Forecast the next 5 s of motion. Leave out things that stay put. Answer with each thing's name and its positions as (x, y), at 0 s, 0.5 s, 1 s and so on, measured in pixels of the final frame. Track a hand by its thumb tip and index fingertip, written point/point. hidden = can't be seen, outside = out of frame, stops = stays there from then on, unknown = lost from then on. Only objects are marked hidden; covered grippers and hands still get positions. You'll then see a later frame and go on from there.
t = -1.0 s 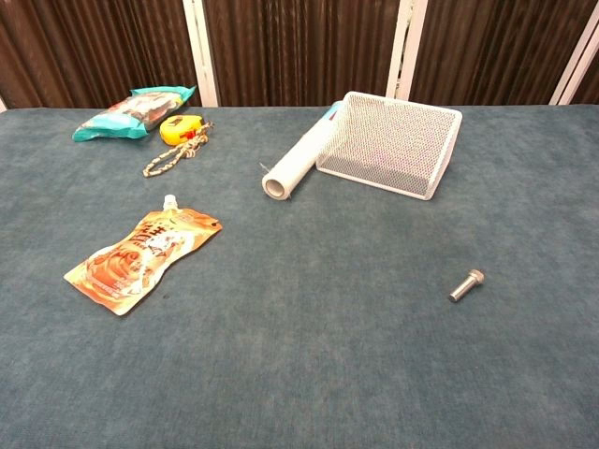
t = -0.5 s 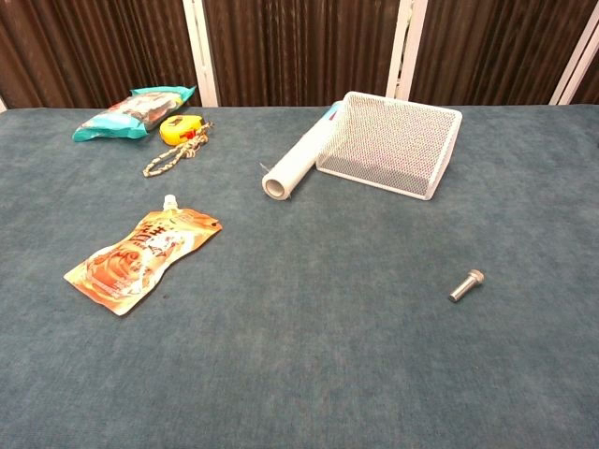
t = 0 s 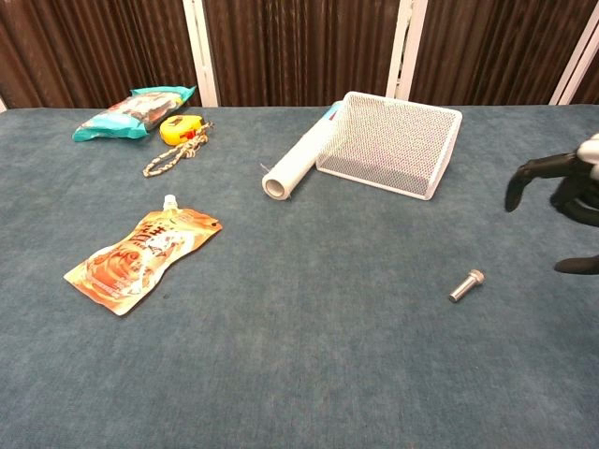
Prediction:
silver metal bolt: (467, 285) (467, 285) (467, 285) (467, 285) (467, 285) (471, 287) (475, 287) (482, 281) (478, 278) (480, 282) (475, 279)
five-fingered robot hand: (557, 267)/(510, 208) (511, 277)/(479, 243) (486, 291)/(461, 268) (474, 302)/(449, 281) (463, 305)/(441, 288) (461, 304)/(454, 291) (465, 300)/(461, 284) (475, 289)/(473, 272) (474, 281)/(475, 267) (476, 283)/(477, 269) (472, 280)/(473, 266)

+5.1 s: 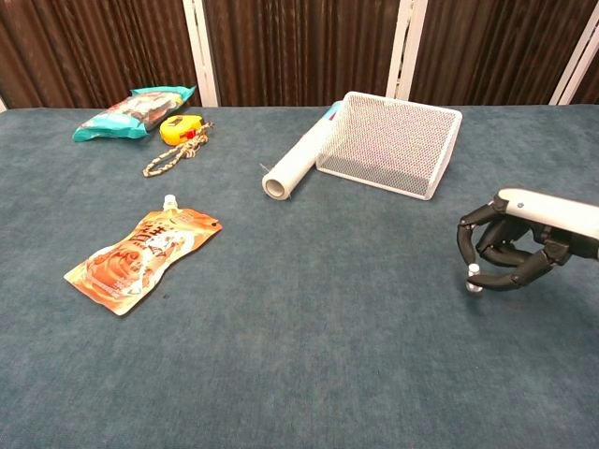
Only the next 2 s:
five-fingered robot hand: (471, 279)/(472, 265) (471, 284)/(458, 266) (484, 273)/(458, 240) (537, 241)/(499, 170) outside

